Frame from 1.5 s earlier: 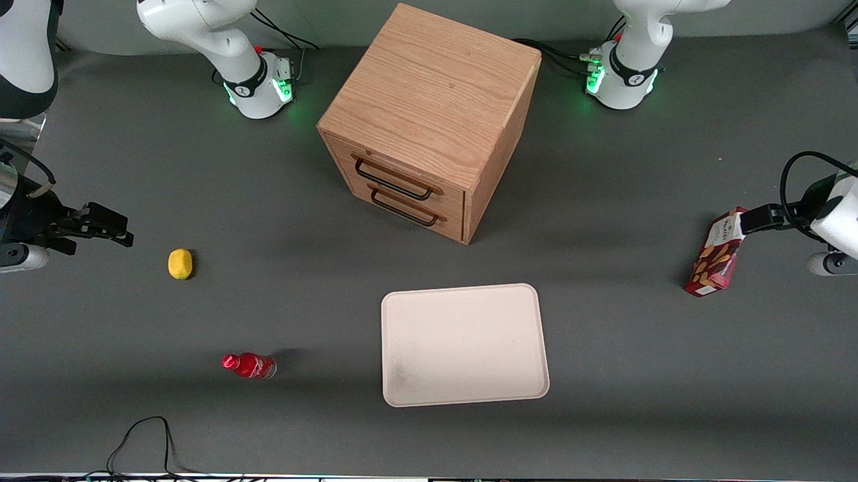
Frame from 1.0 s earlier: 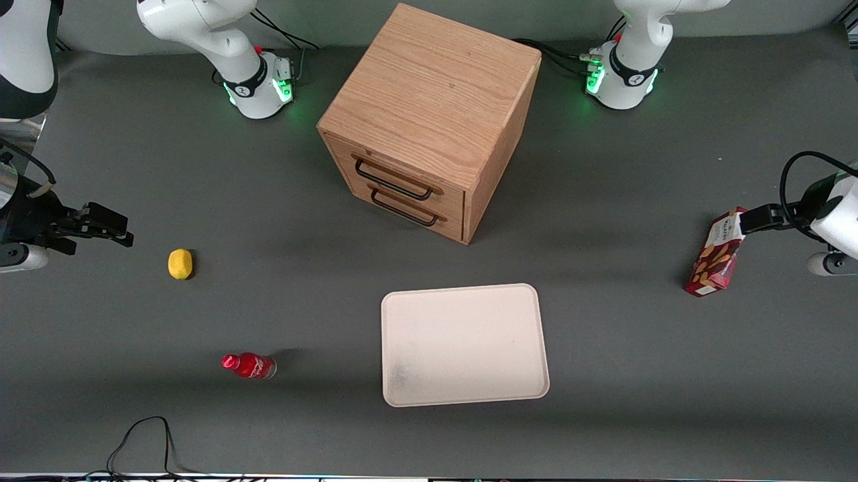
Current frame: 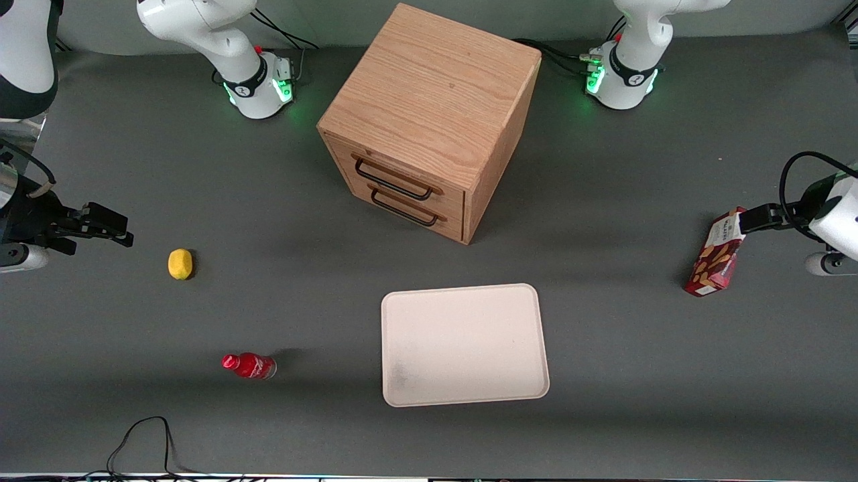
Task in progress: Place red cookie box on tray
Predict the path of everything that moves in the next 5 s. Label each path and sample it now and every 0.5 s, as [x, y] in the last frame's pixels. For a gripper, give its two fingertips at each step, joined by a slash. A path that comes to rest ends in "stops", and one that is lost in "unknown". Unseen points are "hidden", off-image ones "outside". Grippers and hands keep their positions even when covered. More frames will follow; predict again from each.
gripper: [743, 229]/[801, 226] [761, 227]/[820, 226] outside outside [827, 215]/outside [780, 234]/[826, 256] [740, 242]/[779, 262] [714, 238]/[749, 257] [707, 241]/[740, 259] [717, 249]/[723, 253] [722, 251]/[723, 252]

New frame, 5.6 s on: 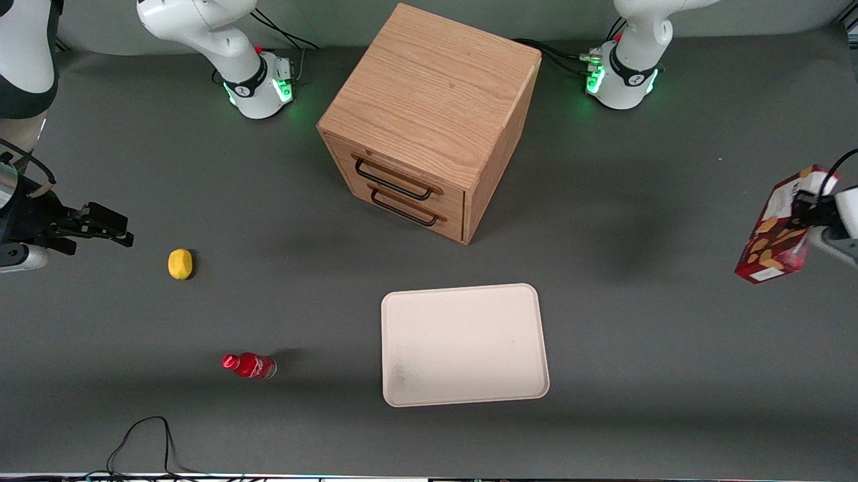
red cookie box: [786, 224] [815, 208] [726, 240] [654, 271] [583, 301] [528, 327] [529, 339] [535, 345] stops
gripper: [790, 225]/[791, 226] [820, 208]/[822, 209] [727, 242]/[729, 243] [606, 294]/[607, 294] [541, 317]/[542, 316] [534, 329]/[536, 328] [534, 341]/[536, 341] [537, 346]/[538, 346] [533, 346]/[539, 345] [520, 349]/[554, 344] [519, 349]/[555, 344]

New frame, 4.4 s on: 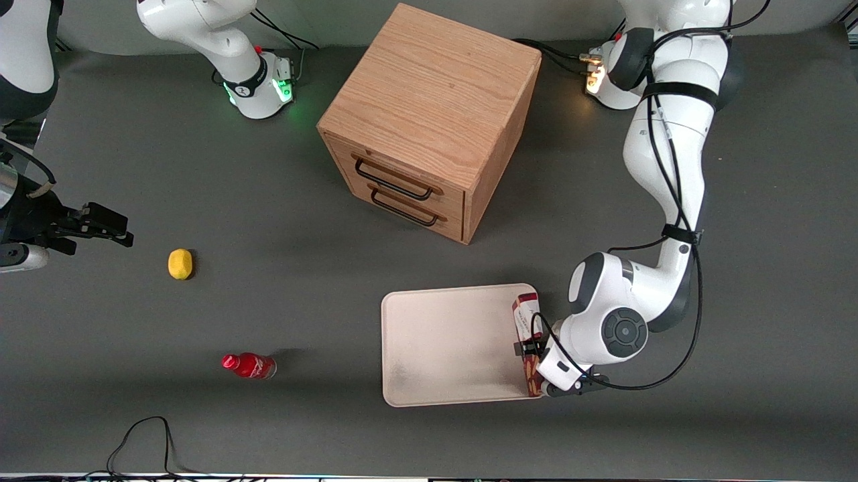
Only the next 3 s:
gripper: [522, 349]/[551, 344] [519, 349]/[555, 344] [519, 345]/[556, 340] [540, 324]/[584, 320] [614, 268]/[664, 267] [710, 207]/[765, 204] [721, 206]/[775, 201]

